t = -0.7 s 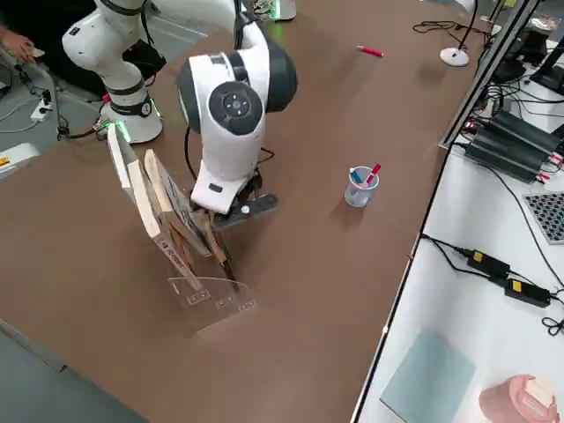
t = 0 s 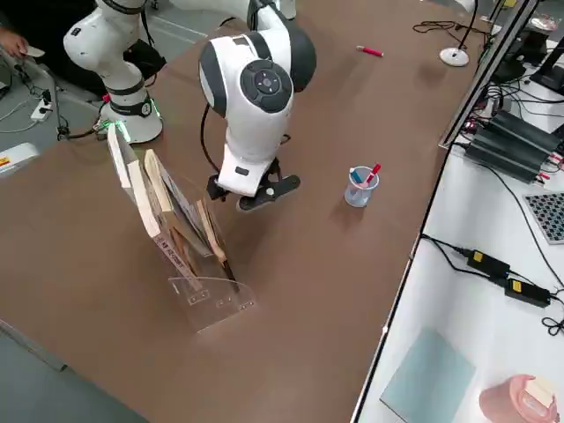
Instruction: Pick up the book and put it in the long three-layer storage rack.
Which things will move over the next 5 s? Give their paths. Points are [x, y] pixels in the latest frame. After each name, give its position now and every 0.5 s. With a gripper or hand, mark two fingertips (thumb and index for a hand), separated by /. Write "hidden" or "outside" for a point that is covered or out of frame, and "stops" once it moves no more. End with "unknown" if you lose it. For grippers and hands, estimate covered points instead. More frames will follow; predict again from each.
person's hand: [27, 45]/[23, 59] [32, 47]/[29, 60] [37, 49]/[35, 61] [41, 50]/[40, 62] stops
robot's right gripper: [224, 196]/[259, 181] [248, 194]/[277, 176] [282, 178]/[304, 158] [303, 152]/[319, 133] [310, 124]/[325, 107] [309, 108]/[323, 91] [308, 87]/[324, 70] [305, 80]/[320, 63] [301, 78]/[316, 59] [297, 46]/[311, 28] [296, 51]/[310, 33]

